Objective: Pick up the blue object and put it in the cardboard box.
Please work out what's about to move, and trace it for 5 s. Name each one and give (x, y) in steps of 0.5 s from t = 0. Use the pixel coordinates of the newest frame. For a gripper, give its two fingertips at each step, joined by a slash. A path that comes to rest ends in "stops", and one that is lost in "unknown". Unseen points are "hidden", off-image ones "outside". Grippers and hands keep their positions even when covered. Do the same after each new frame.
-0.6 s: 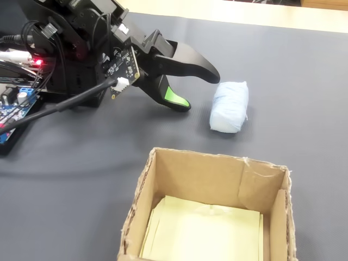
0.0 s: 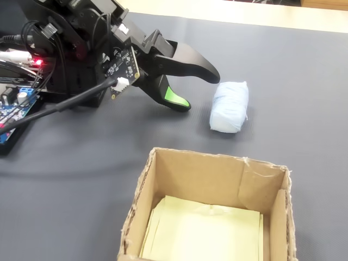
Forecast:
light blue roll: (229, 107) (229, 107) (229, 107) (229, 107) (229, 107) (229, 107) (231, 108) (234, 111) (259, 83) (282, 97) (262, 151)
black robot gripper: (189, 108)/(217, 80) (189, 108)/(217, 80) (189, 108)/(217, 80) (191, 106)/(222, 81) (198, 102)/(234, 81) (205, 97)/(245, 81) (213, 104)/(252, 92) (220, 119)/(256, 109) (245, 95)/(280, 72) (273, 117)/(306, 87) (275, 117)/(306, 86)

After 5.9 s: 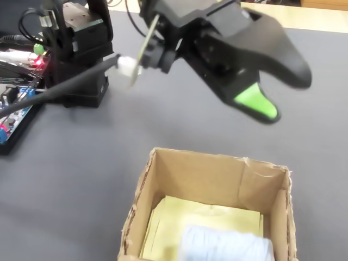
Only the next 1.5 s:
black robot gripper: (277, 117)/(307, 84) (243, 73)/(271, 39) (197, 99)/(226, 70) (190, 104)/(219, 78)

